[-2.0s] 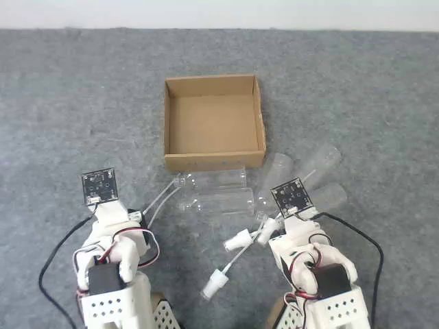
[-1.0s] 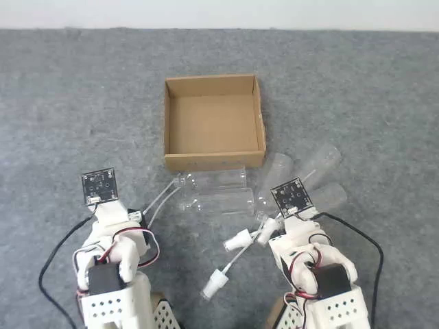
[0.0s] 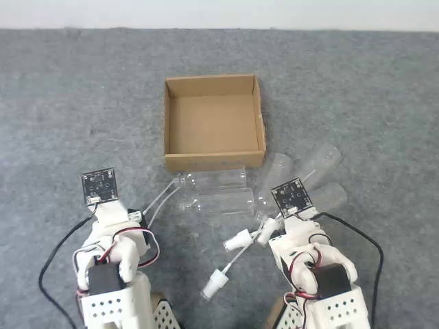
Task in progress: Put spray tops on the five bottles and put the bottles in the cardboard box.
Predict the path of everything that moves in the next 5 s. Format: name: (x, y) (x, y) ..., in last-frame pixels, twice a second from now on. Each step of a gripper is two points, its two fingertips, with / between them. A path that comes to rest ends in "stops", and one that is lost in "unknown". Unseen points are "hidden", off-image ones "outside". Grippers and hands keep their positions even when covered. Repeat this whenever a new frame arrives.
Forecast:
left gripper: (121, 212)/(130, 209) (125, 211)/(135, 208) (145, 209)/(156, 209) (155, 208)/(166, 209) (150, 207)/(162, 207) (142, 204)/(153, 205) (134, 201)/(145, 202) (129, 198)/(147, 197) (125, 196)/(148, 192) (121, 197)/(144, 192) (118, 197)/(141, 192)
right gripper: (283, 210)/(292, 206) (283, 210)/(292, 206) (283, 210)/(292, 206) (283, 210)/(292, 206) (288, 202)/(298, 198) (297, 189)/(308, 185) (307, 176)/(318, 173) (300, 183)/(311, 177) (291, 188)/(303, 180) (266, 189)/(276, 178) (221, 196)/(230, 182)

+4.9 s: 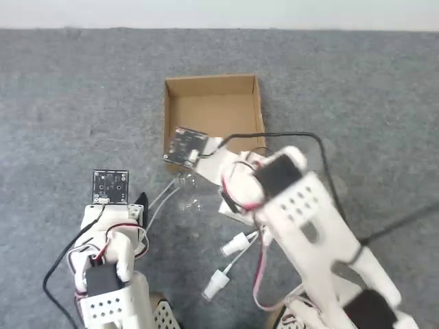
clear plastic bottle: (217, 202) (217, 202) (217, 202) (214, 202) (209, 205) stops
left gripper: (121, 197)/(144, 192) (108, 198)/(129, 191) (100, 198)/(121, 191) stops
right gripper: (222, 194)/(232, 181) (215, 203)/(225, 185) (212, 210)/(220, 188) (214, 214)/(221, 191) (212, 217)/(218, 192) (209, 220)/(216, 194) (214, 221)/(221, 194) (207, 221)/(214, 193) (201, 220)/(206, 194) stops

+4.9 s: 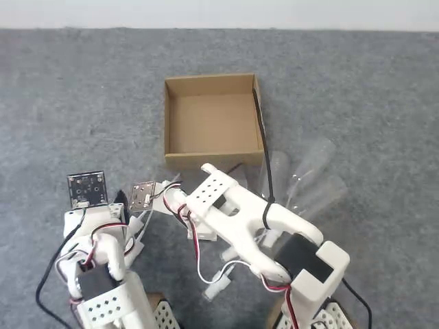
clear plastic bottle: (207, 208) (214, 202) (221, 197) (237, 194) (252, 192) (258, 191) stops
white spray top with tube: (150, 208) (150, 208) (150, 208) (150, 208) (150, 208) (150, 208) (150, 208) (150, 208) (143, 201) stops
white spray top with tube: (144, 226) (144, 226) (144, 226) (144, 226) (144, 226) (144, 226) (144, 226) (144, 226) (133, 219) (132, 219) (136, 221)
left gripper: (100, 198)/(121, 191) (100, 198)/(121, 191) (100, 198)/(121, 191) (100, 198)/(120, 191) (99, 199)/(120, 192) (99, 201)/(120, 197) (108, 216)/(133, 216) (115, 232)/(143, 239) (105, 219)/(132, 223) (95, 204)/(123, 201) (101, 202)/(131, 191)
right gripper: (202, 220)/(206, 195) (204, 214)/(210, 188) (205, 208)/(213, 181) (219, 202)/(234, 179) (234, 197)/(255, 177) (241, 192)/(265, 177) (245, 190)/(270, 176) stops

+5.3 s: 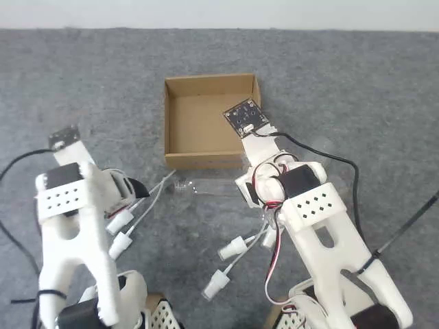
white spray top with tube: (140, 203) (140, 203) (141, 201) (150, 198) (153, 197) (155, 195) (155, 195) (154, 194) (154, 193) stops
left gripper: (118, 210)/(150, 195) (123, 217)/(144, 195) (119, 219)/(130, 198) (128, 216)/(138, 195) (129, 216)/(139, 191) (130, 215)/(141, 187) (130, 214)/(146, 180) (130, 212)/(151, 174) (130, 210)/(153, 171) (130, 208)/(144, 178) (130, 206)/(139, 176)

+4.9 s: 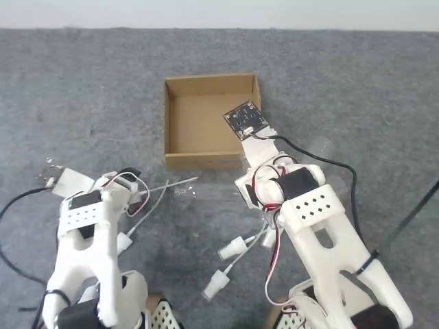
clear plastic bottle: (261, 192) (261, 192) (261, 192) (261, 192) (261, 192) (258, 193) (253, 195) (248, 197) (248, 197) (248, 192) (246, 187)
clear plastic bottle: (209, 191) (209, 191) (209, 191) (209, 191) (209, 191) (212, 199) (216, 212) (220, 225) (213, 213) (202, 197) (204, 199)
white spray top with tube: (155, 191) (156, 190) (156, 190) (156, 189) (157, 189) (153, 193) (145, 200) (138, 206) (121, 185) (111, 171) (109, 157)
left gripper: (130, 206)/(141, 173) (130, 206)/(132, 184) (130, 206)/(129, 189) (130, 206)/(128, 190) (130, 206)/(128, 191) (124, 205)/(123, 191) (113, 203)/(115, 189) (102, 201)/(107, 187) (86, 175)/(93, 163) (73, 158)/(80, 145) (67, 144)/(75, 131)
right gripper: (244, 192)/(270, 178) (244, 192)/(270, 178) (244, 192)/(270, 178) (244, 192)/(270, 178) (244, 192)/(270, 178) (241, 193)/(266, 179) (237, 195)/(261, 180) (232, 197)/(255, 182) (231, 197)/(255, 181) (229, 189)/(253, 173) (222, 183)/(247, 165)

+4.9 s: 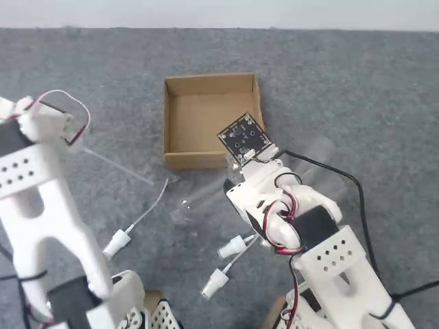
clear plastic bottle: (250, 186) (230, 190) (220, 192) (219, 192) (219, 192) (218, 192) (219, 192) (220, 189) (220, 189) (221, 190) (224, 191)
white spray top with tube: (108, 160) (113, 143) (132, 140) (142, 144) (151, 147) (170, 158) (189, 170) (197, 175) (207, 182) (212, 185) (215, 186)
left gripper: (67, 147)/(75, 134) (69, 132)/(77, 119) (87, 128)/(96, 115) (100, 130)/(109, 117) (110, 133)/(119, 120) (136, 143)/(145, 131) (160, 152)/(171, 141) (167, 156)/(179, 144) (178, 167)/(191, 154) (184, 172)/(201, 154) (185, 175)/(212, 144)
right gripper: (226, 181)/(251, 164) (207, 189)/(229, 169) (197, 193)/(218, 171) (196, 193)/(217, 171) (196, 193)/(217, 171) (196, 194)/(217, 171) (195, 193)/(217, 170) (195, 192)/(218, 165) (195, 193)/(218, 163) (197, 194)/(220, 164) (199, 194)/(222, 165)

